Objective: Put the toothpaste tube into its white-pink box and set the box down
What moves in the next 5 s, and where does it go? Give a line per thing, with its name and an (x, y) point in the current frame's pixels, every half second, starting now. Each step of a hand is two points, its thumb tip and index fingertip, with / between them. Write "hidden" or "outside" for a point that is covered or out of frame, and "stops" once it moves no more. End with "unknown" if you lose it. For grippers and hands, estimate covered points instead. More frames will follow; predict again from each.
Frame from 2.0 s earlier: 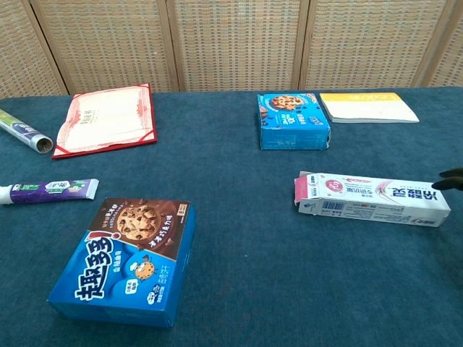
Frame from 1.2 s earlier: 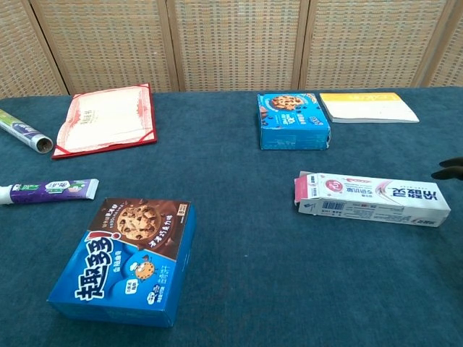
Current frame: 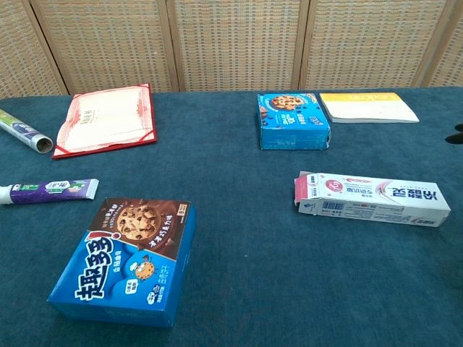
purple toothpaste tube: (46, 192) (46, 192) (46, 192) (46, 192) (46, 192) (46, 192) (46, 192) (46, 192) (49, 189) (53, 177) (56, 161)
left robot hand: outside (0, 152)/(12, 100) (1, 189)/(28, 143) (7, 195)/(25, 161) (19, 203)/(35, 172) (26, 202)/(37, 176) (28, 203)/(38, 177) (35, 209)/(43, 181) (44, 202)/(39, 181) (51, 189)/(43, 169) (55, 172)/(43, 152)
right robot hand: (462, 202)/(446, 140) (462, 210)/(440, 147) (462, 210)/(441, 147) (462, 209)/(443, 145) (462, 208)/(446, 145) (462, 207)/(446, 144) (462, 205)/(449, 141) stops

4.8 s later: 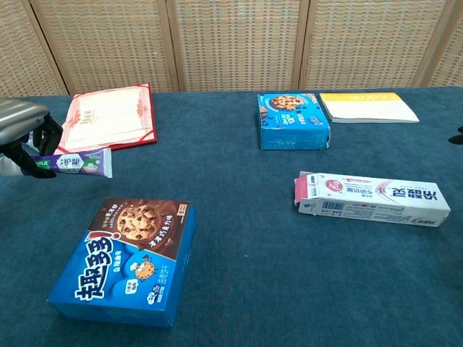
purple toothpaste tube: (56, 164) (54, 156) (52, 139) (51, 121) (51, 118) (50, 115) (51, 112) (56, 103) (71, 95) (84, 94) (98, 94)
white-pink toothpaste box: (372, 199) (372, 199) (372, 199) (372, 199) (372, 199) (373, 200) (370, 197) (348, 184) (317, 164) (302, 148) (293, 148)
left robot hand: (56, 175)/(45, 155) (54, 166)/(41, 147) (51, 151)/(37, 131) (49, 133)/(34, 112) (48, 130)/(33, 108) (47, 128)/(32, 106) (48, 125)/(33, 103) (54, 116)/(38, 94) (70, 109)/(53, 84) (83, 109)/(67, 83) (95, 108)/(81, 82)
right robot hand: (462, 205)/(449, 140) (462, 210)/(445, 140) (453, 213)/(426, 134) (414, 211)/(379, 129) (376, 215)/(350, 151) (376, 223)/(359, 175) (371, 218)/(364, 177) (346, 203)/(347, 163) (318, 183)/(322, 143) (303, 171)/(310, 130) (295, 173)/(303, 130)

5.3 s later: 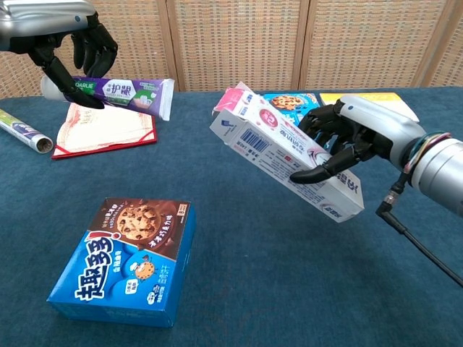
purple toothpaste tube: (108, 93) (119, 100) (135, 100) (145, 105) (149, 111) (149, 113) (152, 116) (160, 111) (173, 101) (193, 94) (230, 83)
white-pink toothpaste box: (287, 152) (279, 151) (274, 154) (270, 158) (263, 160) (254, 164) (240, 169) (232, 167) (234, 157) (256, 134) (278, 110)
left robot hand: (103, 107)/(92, 80) (112, 114)/(102, 85) (128, 114)/(118, 84) (139, 119)/(129, 89) (143, 127)/(134, 95) (144, 129)/(139, 98) (151, 129)/(147, 99) (160, 121)/(163, 90) (168, 103)/(180, 74) (178, 74)/(185, 59) (180, 62)/(190, 46)
right robot hand: (290, 177)/(297, 134) (283, 177)/(291, 132) (277, 183)/(284, 138) (273, 187)/(280, 143) (266, 190)/(274, 144) (258, 194)/(265, 147) (246, 200)/(253, 150) (237, 199)/(245, 149) (238, 190)/(246, 141) (259, 163)/(267, 117) (279, 134)/(294, 95)

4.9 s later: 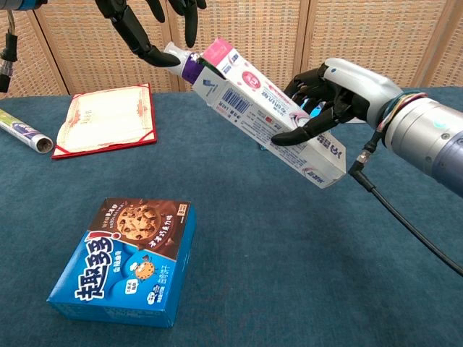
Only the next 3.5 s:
purple toothpaste tube: (221, 89) (269, 61) (365, 53) (398, 59) (411, 110) (456, 186) hidden hidden
white-pink toothpaste box: (270, 116) (312, 88) (373, 57) (397, 46) (408, 107) (454, 184) (461, 215) (462, 240)
left robot hand: (180, 62)/(190, 46) outside (126, 2)/(130, 0) (125, 6)/(132, 0) (98, 48)/(110, 28) (35, 119)/(49, 98) (6, 145)/(21, 120) (0, 160)/(6, 120)
right robot hand: (271, 140)/(285, 99) (311, 112)/(329, 78) (365, 78)/(389, 51) (386, 64)/(411, 39) (402, 130)/(414, 87) (461, 212)/(456, 162) (462, 246)/(462, 194) (462, 267)/(454, 197)

